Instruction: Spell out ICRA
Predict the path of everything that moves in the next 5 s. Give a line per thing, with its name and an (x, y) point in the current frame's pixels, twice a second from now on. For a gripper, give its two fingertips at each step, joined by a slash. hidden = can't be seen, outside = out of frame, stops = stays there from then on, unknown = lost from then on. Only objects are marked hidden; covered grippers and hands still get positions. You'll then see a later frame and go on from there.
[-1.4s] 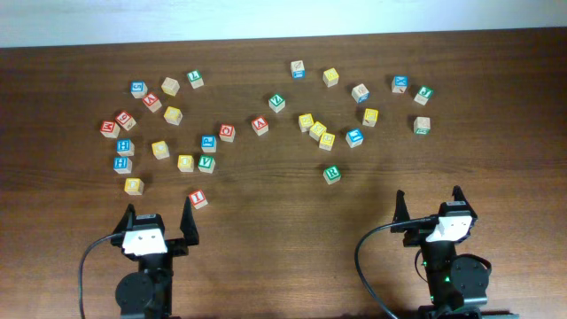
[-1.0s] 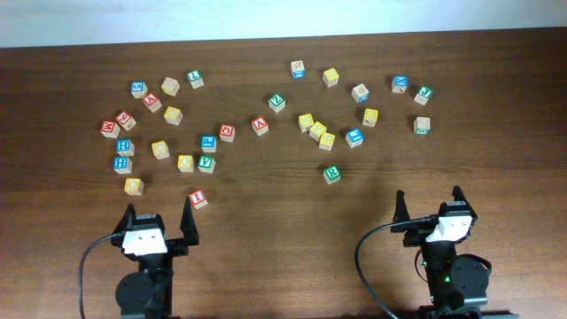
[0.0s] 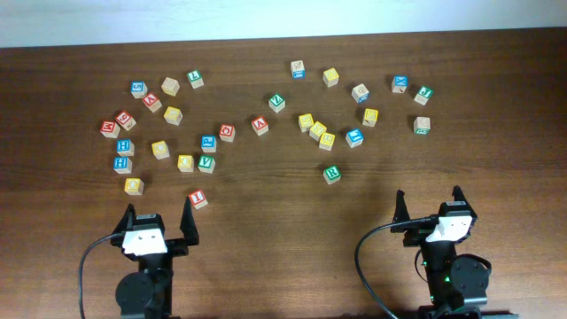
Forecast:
red letter I block: (198, 199) (198, 199) (198, 199) (198, 199) (198, 199) (200, 200) (206, 201) (229, 198) (257, 193) stops
robot's left gripper: (133, 206)/(182, 200) (160, 201)/(219, 226) (199, 122)/(239, 179) (186, 150)/(227, 147) (182, 206)/(223, 193) (189, 207)/(210, 194) (196, 200)/(205, 197) (233, 190)/(241, 188) (251, 188)/(270, 187) (244, 190)/(268, 187) (250, 197)/(262, 196)

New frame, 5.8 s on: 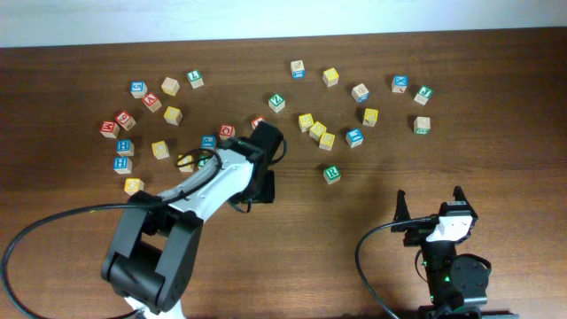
yellow letter C block: (160, 150) (160, 150) (160, 150) (160, 150) (160, 150) (160, 150) (162, 150) (164, 150) (167, 135) (237, 155) (280, 181)
robot's left gripper: (242, 197)/(263, 197) (190, 114)/(223, 105) (219, 107)/(260, 100) (172, 130)/(214, 123) (126, 151)/(165, 131) (149, 147)/(173, 141) (151, 146)/(173, 140) (157, 153)/(175, 148) (162, 139)/(170, 137) (247, 141)/(257, 140) (269, 189)/(278, 190)

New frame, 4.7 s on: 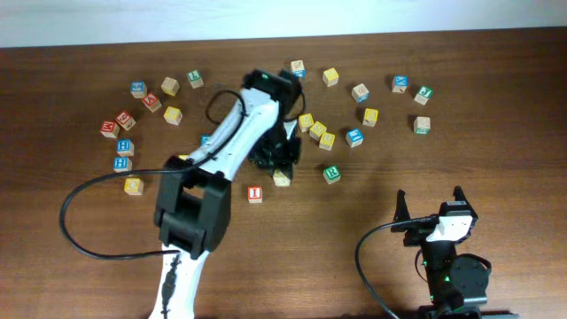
yellow letter C block: (282, 177) (279, 183) (276, 189) (273, 193) stops
robot's left gripper: (278, 174)/(287, 174) (270, 192)/(281, 192) (270, 194)/(281, 194) (266, 192)/(279, 192) (264, 194)/(279, 194) (217, 126)/(254, 121) (174, 124)/(216, 112) (172, 119)/(212, 104) (149, 126)/(189, 107) (159, 130)/(199, 115) (187, 127)/(223, 117)

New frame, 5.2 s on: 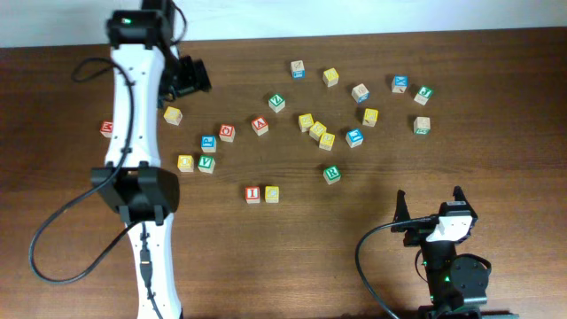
robot's left gripper: (169, 108)/(208, 95) (158, 123)/(203, 111) (96, 147)/(137, 122) (115, 151)/(152, 129) (96, 138)/(132, 117) (159, 121)/(194, 108) (164, 112)/(200, 102) (145, 123)/(184, 113) (194, 133)/(233, 126) (236, 137)/(275, 144) (256, 138)/(294, 148)

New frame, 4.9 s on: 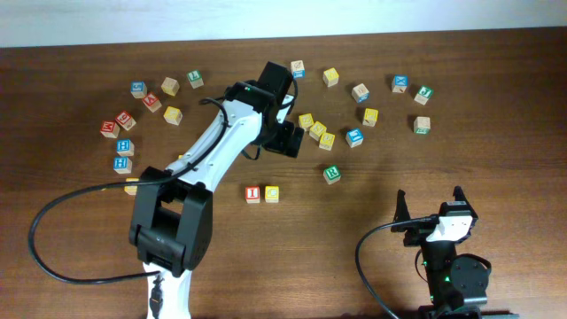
wooden block with green letter: (422, 125) (422, 125) (422, 125) (422, 125) (422, 125) (422, 125) (422, 125) (412, 142) (396, 166) (381, 186) (383, 183)
robot's left gripper: (256, 139)/(294, 149) (176, 122)/(217, 112) (154, 129)/(194, 114) stops
robot's right gripper: (401, 191)/(448, 190) (401, 191)/(448, 190) (401, 191)/(448, 190) (387, 200)/(430, 176) (401, 141)/(457, 119) (391, 103)/(433, 98) (412, 122)/(436, 128) (415, 128)/(423, 130) (385, 167)/(389, 168) (373, 182)/(388, 189) (366, 129)/(390, 130)

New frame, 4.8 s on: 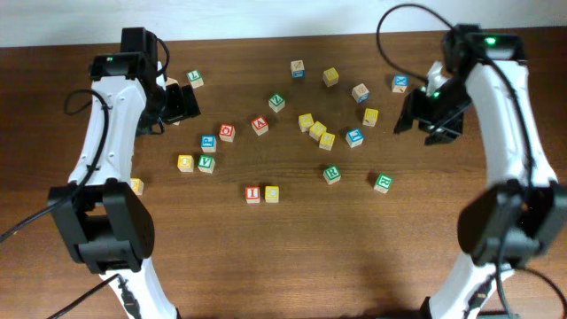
green letter R block: (332, 175) (332, 175) (332, 175) hidden hidden hidden (327, 182) hidden hidden (296, 191) (296, 191)
wooden block with green letter: (383, 183) hidden (399, 151) stops
robot's right gripper: (395, 132)/(418, 140) (370, 193)/(371, 193) (405, 149)/(408, 150) (309, 181)/(344, 171) (318, 178)/(331, 174) (297, 203)/(313, 201) (316, 177)/(330, 181) (308, 183)/(320, 179) (288, 200)/(297, 192) (284, 199)/(304, 183) (252, 103)/(277, 92)

